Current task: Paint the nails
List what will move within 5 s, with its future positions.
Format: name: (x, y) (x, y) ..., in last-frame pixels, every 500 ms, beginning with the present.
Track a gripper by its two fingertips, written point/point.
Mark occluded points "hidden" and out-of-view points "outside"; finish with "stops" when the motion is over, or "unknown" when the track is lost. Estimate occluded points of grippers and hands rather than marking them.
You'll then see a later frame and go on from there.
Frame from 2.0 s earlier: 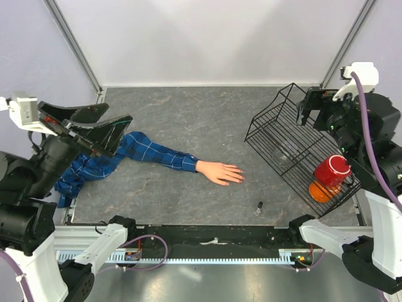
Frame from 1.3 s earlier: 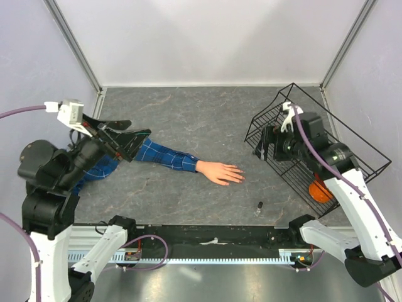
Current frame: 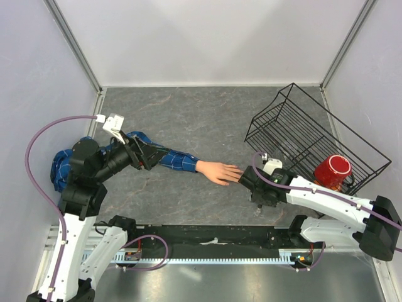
clear nail polish bottle: (258, 212) (258, 211) (257, 210) (249, 205) (222, 196) (207, 203) (200, 201) (197, 197) (195, 197) (193, 190) (189, 172)
black nail polish brush cap: (260, 205) hidden hidden hidden (226, 192) (213, 199) (205, 195) (202, 192) (199, 192) (197, 184) (193, 163)
robot's left gripper: (157, 145)/(169, 148) (157, 145)/(169, 148) (158, 146)/(170, 150) (164, 153)/(175, 157) (187, 168)/(189, 178) (195, 186)/(191, 201) (199, 194)/(193, 206) (199, 196)/(194, 206) (198, 198)/(195, 205) (197, 199)/(196, 201) (197, 176)/(197, 178)
robot's right gripper: (255, 199)/(266, 201) (254, 204)/(263, 206) (257, 203)/(263, 204) (257, 194)/(257, 194) (223, 190)/(223, 190) (210, 193)/(210, 193) (203, 193)/(203, 193) (199, 190)/(199, 190) (198, 188)/(198, 188) (196, 189)/(196, 189) (198, 166)/(210, 157)

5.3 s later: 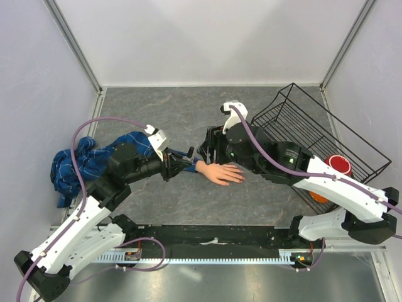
clear nail polish bottle: (187, 161) (181, 160) (180, 162) (181, 179) (179, 192) (173, 172) (167, 157) (166, 158) (179, 176) (185, 188) (181, 167)
black nail polish brush cap: (190, 152) hidden hidden hidden (182, 184) (174, 164) (168, 149) (168, 149) (178, 169) (183, 182) (181, 159)
robot's left gripper: (190, 160)/(191, 162) (184, 159)/(185, 160) (184, 160)/(186, 162) (191, 175)/(192, 177) (184, 200)/(183, 203) (178, 168)/(179, 170) (174, 155)/(175, 156) (174, 154)/(176, 156) (188, 172)/(189, 175) (191, 188)/(190, 190) (186, 158)/(187, 160)
robot's right gripper: (199, 149)/(213, 145) (182, 154)/(192, 151) (183, 150)/(186, 149) (189, 164)/(189, 164) (180, 190)/(180, 190) (181, 177)/(190, 159) (169, 154)/(184, 142) (166, 144)/(172, 141) (176, 163)/(177, 161) (181, 181)/(180, 178) (181, 154)/(194, 141)

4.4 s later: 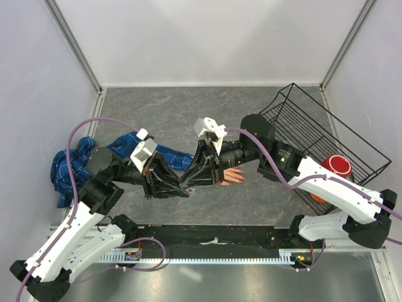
clear nail polish bottle: (185, 190) (181, 169) (178, 157) (180, 169) (182, 187) (182, 174) (180, 164) (180, 177) (180, 180) (176, 158) (177, 163)
black nail polish brush cap: (183, 184) (181, 161) (180, 148) (180, 162) (182, 181) (182, 167) (180, 157) (179, 170) (179, 172) (177, 149) (177, 154)
robot's left gripper: (190, 191)/(189, 193) (186, 159)/(187, 161) (184, 156)/(185, 158) (187, 163)/(188, 165) (188, 193)/(187, 195) (189, 171)/(189, 173) (184, 162)/(185, 164) (190, 183)/(189, 186) (190, 179)/(189, 181) (180, 157)/(181, 158) (179, 158)/(180, 160)
robot's right gripper: (180, 183)/(180, 181) (180, 158)/(193, 144) (172, 149)/(183, 142) (180, 153)/(180, 153) (179, 185)/(179, 184) (183, 160)/(194, 143) (173, 155)/(181, 148) (179, 176)/(179, 175) (181, 187)/(180, 167) (183, 150)/(198, 136) (172, 149)/(177, 145)

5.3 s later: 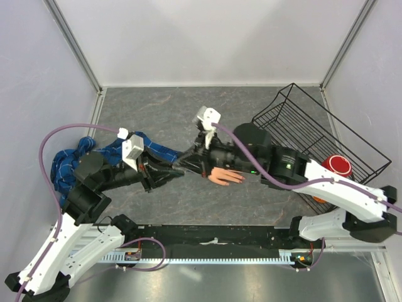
clear nail polish bottle: (178, 168) (182, 186) (178, 162) (177, 163) (185, 176) (187, 177) (185, 167) stops
black nail polish brush cap: (179, 160) (180, 179) (178, 153) (176, 156) (181, 169) (185, 170) (188, 157) (188, 157) (187, 158) (188, 157) (192, 154)
robot's left gripper: (184, 169)/(185, 172) (188, 186)/(188, 188) (182, 163)/(183, 165) (181, 161)/(182, 163) (191, 180)/(191, 183) (191, 176)/(191, 179) (188, 167)/(189, 169) stops
robot's right gripper: (177, 158)/(177, 158) (181, 179)/(180, 176) (184, 154)/(195, 138) (171, 150)/(175, 146) (179, 170)/(179, 169) (184, 171)/(184, 161) (190, 153)/(200, 138) (186, 152)/(193, 143) (186, 155)/(189, 151) (188, 153)/(189, 151) (191, 150)/(192, 149)

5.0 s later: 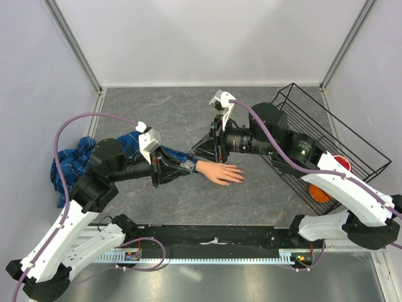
clear nail polish bottle: (187, 166) (187, 166) (187, 166) (187, 167) (186, 166) (185, 164) (173, 154) (181, 140) (196, 135) (202, 133) (199, 130)
black nail polish brush cap: (192, 154) (192, 153) (193, 153) (193, 153) (195, 153) (202, 151) (231, 159) (249, 169) (249, 169) (247, 174) (246, 176)
robot's left gripper: (190, 168)/(190, 170) (190, 169)/(190, 171) (189, 169)/(190, 171) (189, 169)/(190, 171) (189, 167)/(189, 169) (188, 167)/(188, 169) (176, 156)/(177, 158) (184, 141)/(186, 143) (199, 138)/(200, 139) (204, 135)/(205, 137) (202, 132)/(203, 134)
robot's right gripper: (191, 150)/(192, 149) (193, 149)/(194, 147) (193, 148)/(194, 147) (193, 149)/(194, 147) (195, 150)/(196, 148) (201, 146)/(203, 144) (230, 153)/(232, 152) (248, 166)/(250, 166) (249, 167)/(251, 167) (247, 173)/(249, 173) (247, 173)/(249, 173)

